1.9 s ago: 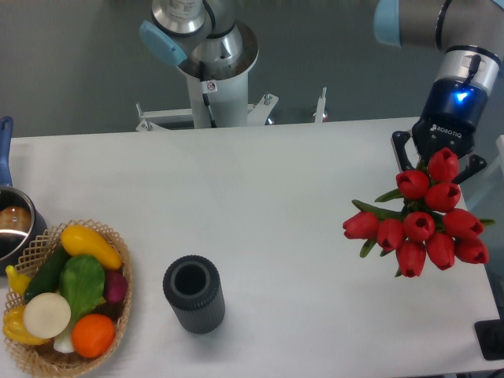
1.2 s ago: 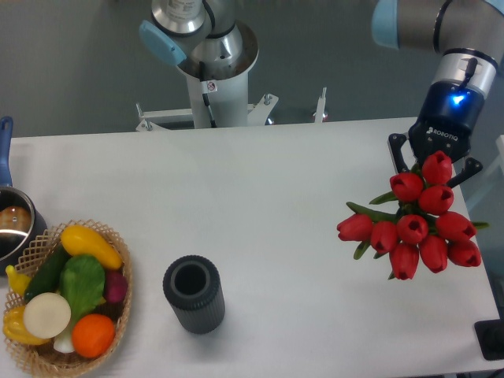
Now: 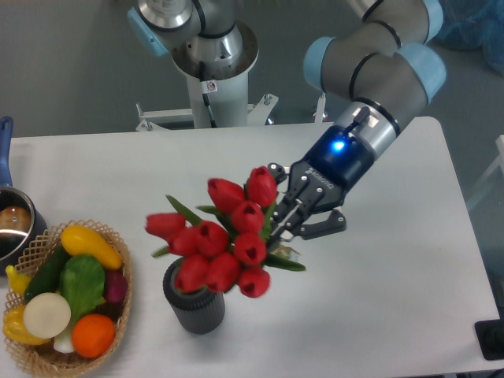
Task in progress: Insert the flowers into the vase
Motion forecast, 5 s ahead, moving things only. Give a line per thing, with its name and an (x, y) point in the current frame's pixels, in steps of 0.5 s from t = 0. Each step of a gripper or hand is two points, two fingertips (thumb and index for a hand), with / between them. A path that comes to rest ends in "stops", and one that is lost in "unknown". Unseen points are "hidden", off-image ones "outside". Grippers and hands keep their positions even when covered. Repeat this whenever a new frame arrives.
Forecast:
red tulip bouquet: (226, 235) (173, 202) (150, 197) (146, 195) (145, 199) (152, 213) (157, 226) (158, 235) (153, 241) (156, 253) (163, 265)
gripper: (258, 249)/(251, 244) (211, 235)/(206, 228) (181, 236)/(177, 230) (173, 231)/(170, 226) (172, 235)/(169, 230) (176, 244)/(173, 239) (180, 252)/(177, 248) (182, 258)/(179, 253) (171, 258)/(168, 253) (173, 264)/(171, 259) (177, 274)/(175, 269)

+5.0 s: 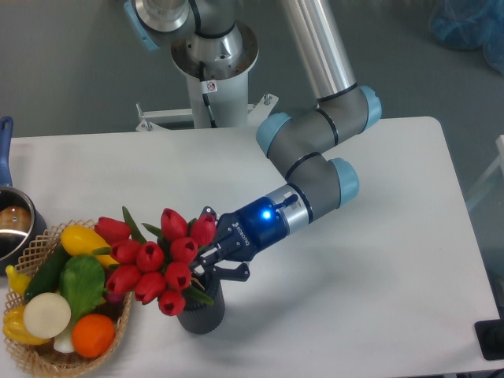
red tulip bouquet: (163, 265) (168, 274) (175, 277) (177, 278) (176, 277) (166, 287) (164, 285) (164, 283) (166, 274) (169, 264) (169, 262)
gripper: (177, 274)/(175, 269) (180, 280)/(178, 275) (189, 284)/(186, 279) (190, 286)/(187, 281) (190, 286)/(185, 278) (193, 288)/(185, 275) (195, 289)/(186, 274) (199, 293)/(184, 268) (214, 297)/(187, 255) (228, 288)/(198, 246) (241, 283)/(209, 242)

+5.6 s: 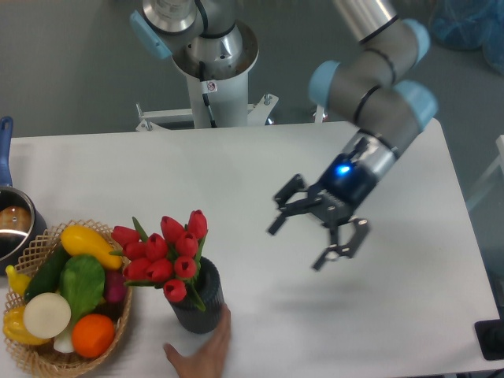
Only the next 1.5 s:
red tulip bouquet: (169, 261) (181, 231) (194, 228) (194, 228)
dark gray ribbed vase: (194, 295) (205, 264) (217, 262) (217, 262)
human hand: (166, 346)/(225, 307) (186, 288)/(234, 266) outside outside
gripper: (315, 267)/(274, 234) (410, 244)/(357, 220) (453, 176)/(397, 165) (470, 92)/(417, 92)

